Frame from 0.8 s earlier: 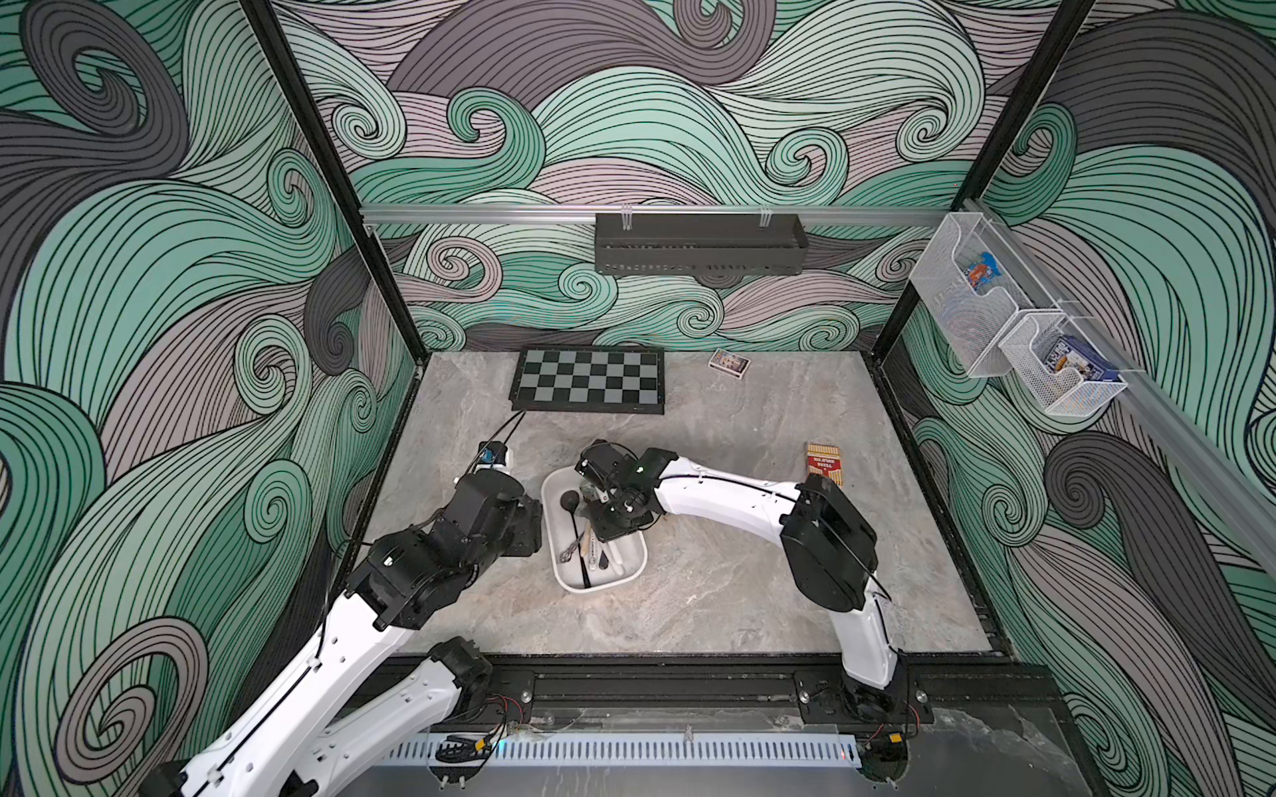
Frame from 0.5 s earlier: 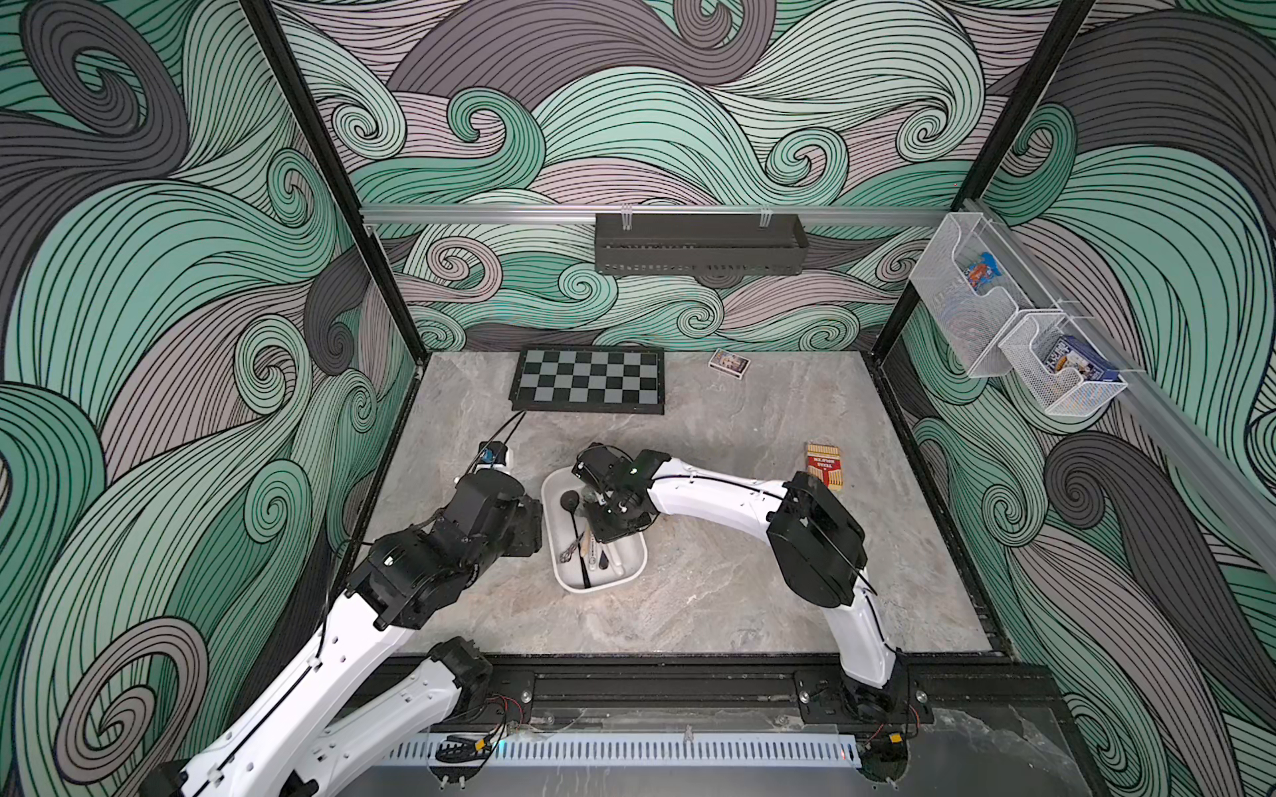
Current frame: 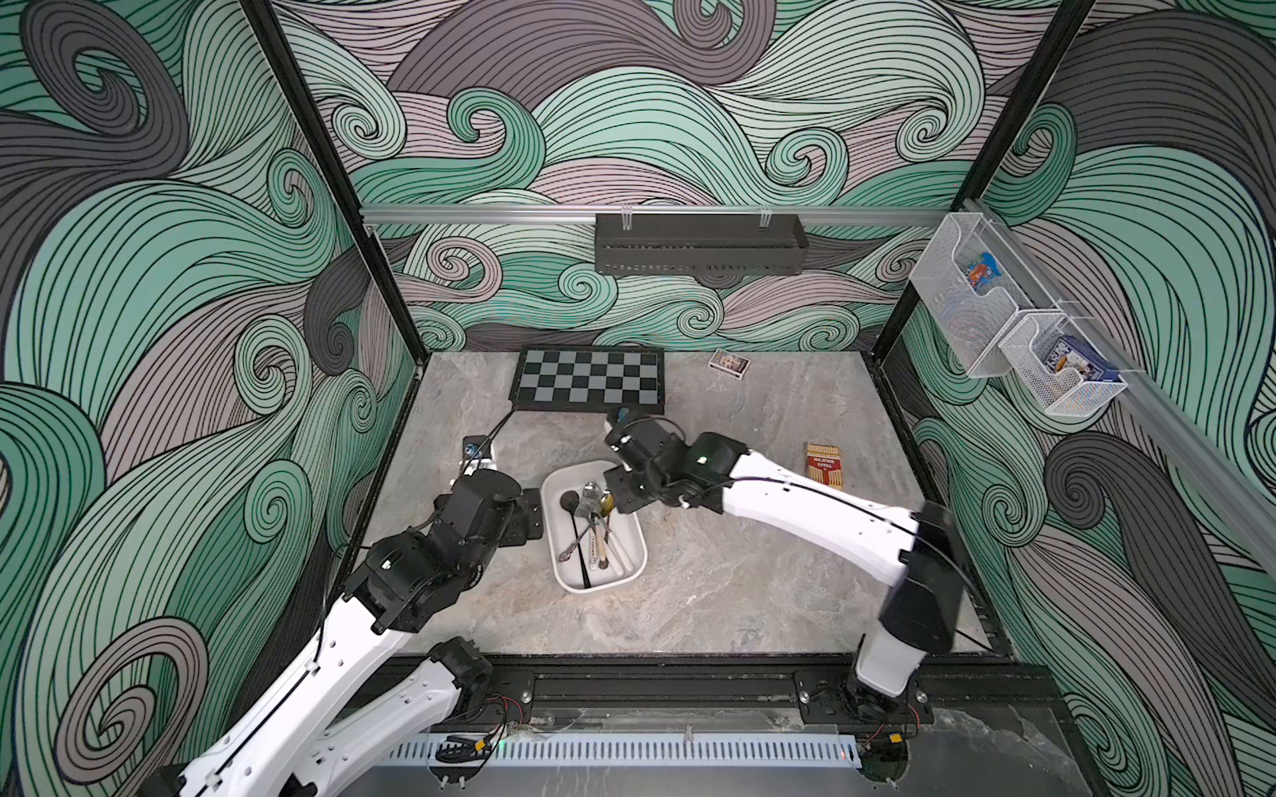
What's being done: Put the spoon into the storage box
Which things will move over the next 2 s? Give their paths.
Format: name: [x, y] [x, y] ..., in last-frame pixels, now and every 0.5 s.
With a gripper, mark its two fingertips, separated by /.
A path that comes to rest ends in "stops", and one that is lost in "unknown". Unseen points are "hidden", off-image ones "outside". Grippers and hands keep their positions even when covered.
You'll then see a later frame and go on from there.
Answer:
left gripper: [459, 514]/[538, 526] [490, 486]/[552, 490] [470, 476]/[527, 474] [468, 466]/[525, 462] [470, 455]/[528, 451]
right gripper: [618, 510]/[612, 480] [762, 500]/[823, 498] [783, 474]/[842, 473] [783, 461]/[842, 461] [778, 451]/[838, 453]

